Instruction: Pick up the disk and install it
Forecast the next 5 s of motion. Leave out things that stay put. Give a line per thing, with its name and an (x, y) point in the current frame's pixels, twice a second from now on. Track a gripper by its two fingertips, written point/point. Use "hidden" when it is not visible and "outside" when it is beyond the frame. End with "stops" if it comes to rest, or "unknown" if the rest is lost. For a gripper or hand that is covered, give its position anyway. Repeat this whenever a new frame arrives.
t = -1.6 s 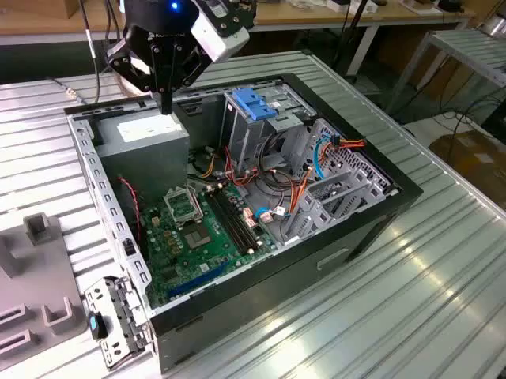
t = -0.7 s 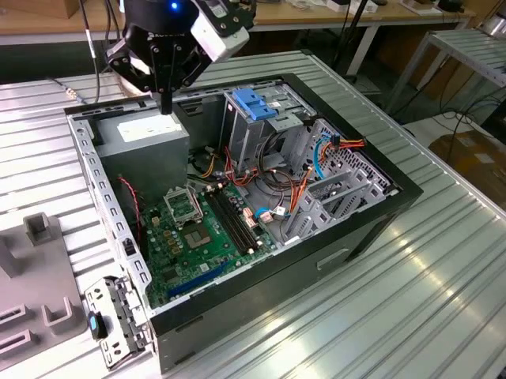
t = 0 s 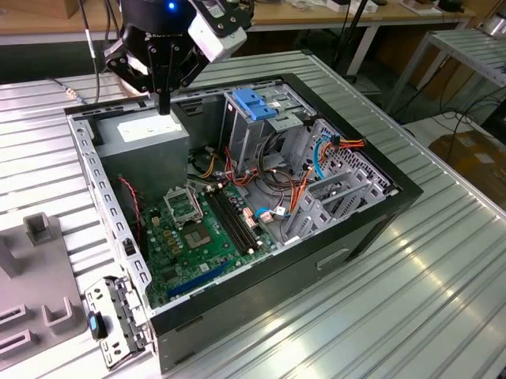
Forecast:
gripper: (166, 114)/(166, 114) (163, 115)/(163, 115) (161, 115)/(161, 115) (159, 115)/(159, 116) (158, 116)/(157, 116) (156, 116)/(156, 116) (155, 116)/(154, 116) (153, 117)/(153, 117) stops

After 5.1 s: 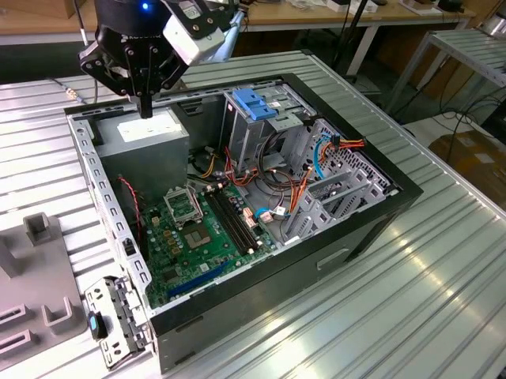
gripper: (149, 118)/(149, 118) (147, 118)/(147, 118) (146, 118)/(145, 118) (144, 119)/(144, 119) (143, 119)/(142, 119) (141, 119)/(140, 119) (140, 120)/(139, 120) (138, 120)/(137, 120) (136, 120)/(136, 120) stops

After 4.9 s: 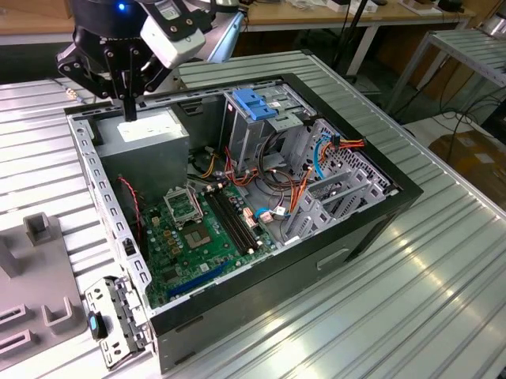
gripper: (134, 121)/(133, 121) (132, 121)/(132, 121) (130, 122)/(130, 122) (128, 122)/(128, 122) (126, 122)/(126, 122) (124, 123)/(124, 123) (122, 123)/(122, 123) (121, 124)/(120, 124) (119, 124)/(118, 124) stops

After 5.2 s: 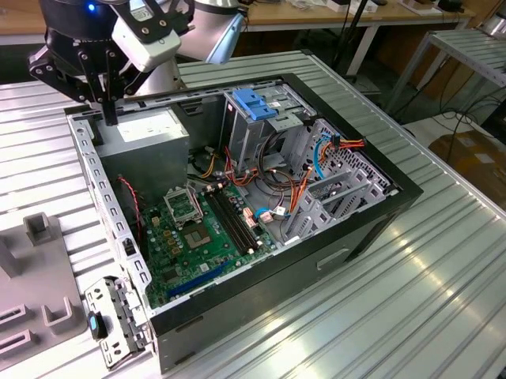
gripper: (115, 125)/(114, 125) (113, 125)/(112, 125) (111, 126)/(111, 126) (109, 126)/(109, 126) (108, 126)/(107, 126) (106, 127)/(105, 127) (104, 127)/(103, 127) (102, 128)/(101, 128) (100, 128)/(100, 128) stops

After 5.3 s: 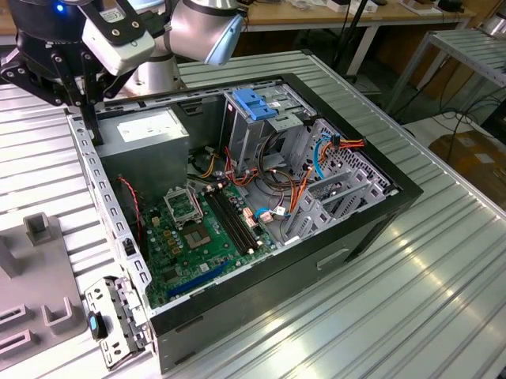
gripper: (95, 129)/(95, 129) (93, 129)/(93, 129) (91, 130)/(90, 130) (88, 130)/(88, 131) (86, 131)/(85, 131) (84, 131)/(83, 131) (82, 132)/(82, 132) (80, 132)/(79, 132) (76, 133)/(76, 133) stops

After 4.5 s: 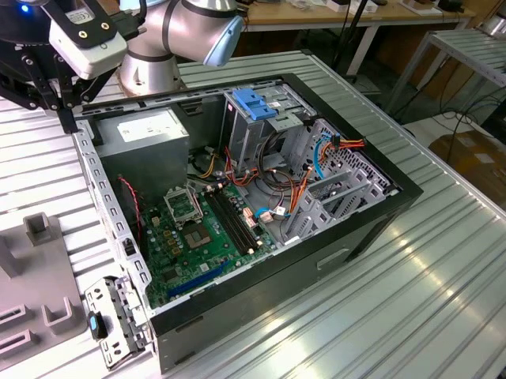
gripper: (75, 133)/(74, 133) (73, 134)/(72, 134) (71, 134)/(70, 134) (68, 135)/(68, 135) (67, 135)/(66, 135) (65, 135)/(64, 136) (62, 136)/(61, 136) (60, 136)/(59, 137) (58, 137)/(57, 137) (56, 137)/(55, 137) (54, 138)/(53, 138)

